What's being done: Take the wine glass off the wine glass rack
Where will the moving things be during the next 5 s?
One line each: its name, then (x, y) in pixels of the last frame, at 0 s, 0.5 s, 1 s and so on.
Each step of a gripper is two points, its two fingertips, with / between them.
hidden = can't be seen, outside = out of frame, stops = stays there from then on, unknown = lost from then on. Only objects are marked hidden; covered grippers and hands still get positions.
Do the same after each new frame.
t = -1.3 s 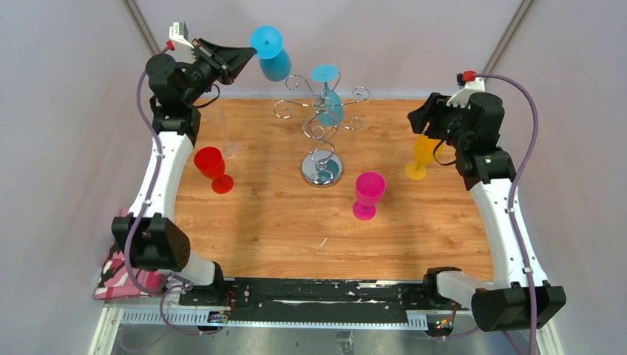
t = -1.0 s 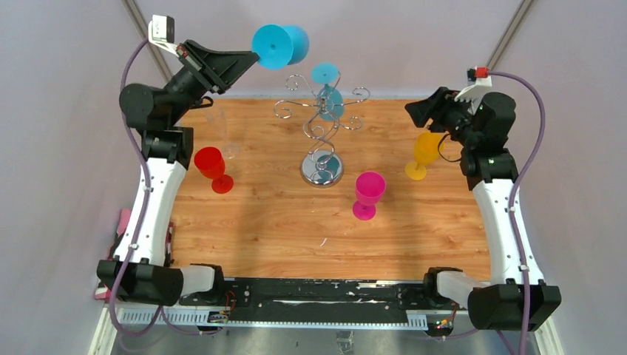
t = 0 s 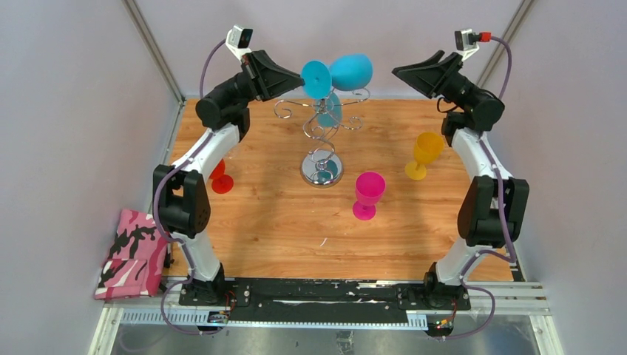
blue wine glass: (339, 76) (345, 78) (351, 81) (357, 83) (361, 85) (422, 51) (458, 92) (465, 137) (456, 142) (456, 139) (456, 136)
robot's left gripper: (304, 78)/(304, 78) (306, 78)/(306, 78) (305, 75)/(304, 75) (306, 74)/(306, 74) (304, 73)/(299, 73) (298, 53)/(298, 53) (275, 50)/(275, 50) (257, 79)/(257, 79) (261, 83)/(261, 83) (266, 83)/(266, 83) (278, 81)/(281, 81)
robot's right gripper: (399, 71)/(393, 69) (370, 80)/(363, 77) (365, 88)/(362, 85) (370, 93)/(369, 91) (371, 91)/(371, 91) (417, 62)/(417, 62) (457, 100)/(457, 100) (460, 132)/(460, 132) (447, 136)/(447, 136) (444, 132)/(450, 134) (453, 115)/(463, 117)

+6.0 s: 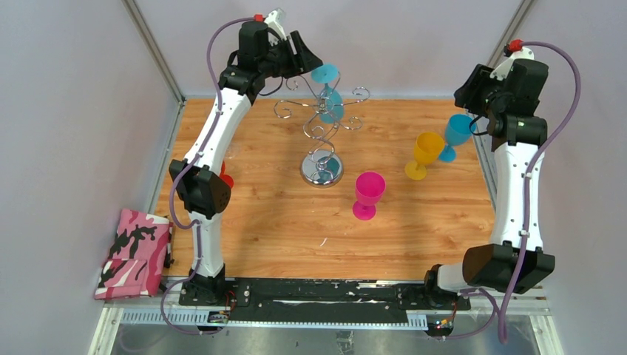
robot's left gripper: (309, 66)/(321, 62) (305, 68)/(319, 65) (307, 69)/(319, 66) (315, 69)/(323, 66) (319, 75)/(324, 74) (316, 74)/(321, 72) (322, 70)/(322, 70) (318, 68)/(319, 68) (316, 69)/(316, 69) (324, 62)/(324, 62) (330, 69)/(330, 69)
robot's right gripper: (456, 92)/(473, 97) (457, 90)/(474, 95) (457, 89)/(474, 94) (458, 88)/(474, 93) (457, 87)/(473, 92) (454, 87)/(469, 92) (450, 87)/(465, 92) (448, 88)/(463, 93) (444, 87)/(458, 92) stops

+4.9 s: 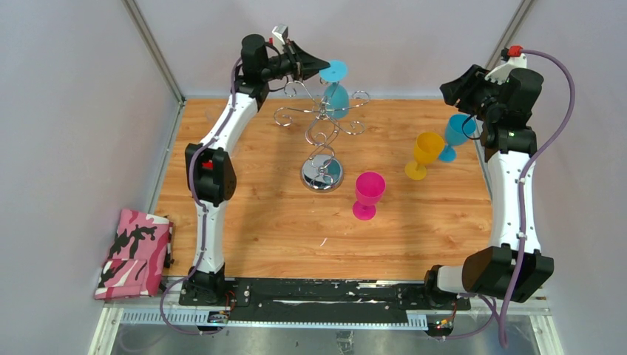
blue wine glass: (335, 92) (330, 98) (321, 101) (315, 102) (308, 103) (301, 104) (291, 90) (278, 66) (298, 55) (345, 103) (345, 121)
robot's left gripper: (329, 65)/(329, 65) (324, 73)/(324, 73) (315, 76)/(316, 76) (306, 77)/(306, 77) (295, 73)/(295, 73) (295, 76)/(295, 76) (287, 77)/(287, 77) (271, 62)/(271, 62) (290, 42)/(290, 42) (317, 116)/(317, 116) (316, 137)/(316, 137)
robot's right gripper: (442, 86)/(456, 90) (440, 86)/(454, 90) (439, 86)/(452, 91) (435, 87)/(448, 91) (433, 87)/(445, 91) (430, 87)/(442, 92) (429, 88)/(440, 92) (427, 87)/(438, 92) (422, 87)/(432, 92) (405, 97)/(409, 86) (393, 102)/(390, 91)

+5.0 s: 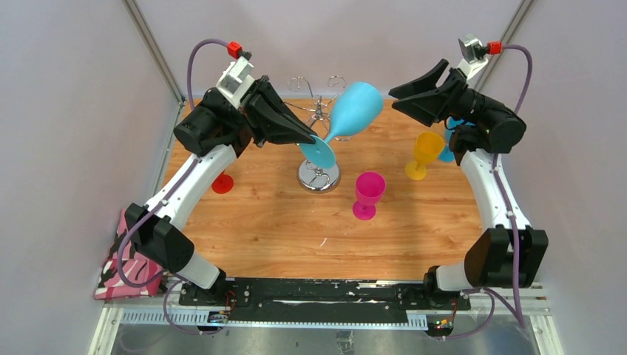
blue wine glass: (345, 121) (347, 122) (344, 122) (347, 114) (357, 124) (388, 110) (413, 124) (408, 127) (394, 128) (386, 144) (384, 146)
robot's left gripper: (316, 137)/(316, 137) (318, 136)/(318, 136) (311, 130)/(311, 130) (306, 99)/(306, 100) (315, 92)/(315, 92) (302, 74)/(302, 74) (279, 46)/(279, 46) (247, 102)/(247, 102) (238, 113)/(238, 113) (242, 115)/(242, 115) (244, 116)/(244, 116)
robot's right gripper: (393, 102)/(390, 91) (379, 115)/(372, 102) (369, 119)/(365, 113) (369, 123)/(367, 119) (373, 137)/(373, 137) (374, 113)/(374, 113) (414, 115)/(414, 115) (397, 122)/(397, 122) (377, 130)/(377, 130) (374, 143)/(374, 143) (373, 145)/(374, 145)

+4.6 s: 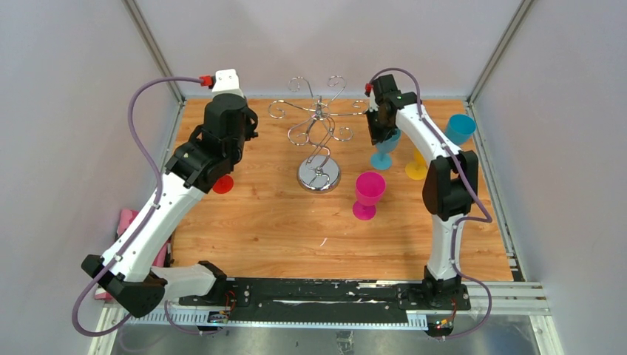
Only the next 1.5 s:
robot's right gripper: (374, 144)/(374, 144) (372, 146)/(375, 145) (368, 142)/(385, 139) (385, 114)/(408, 111)

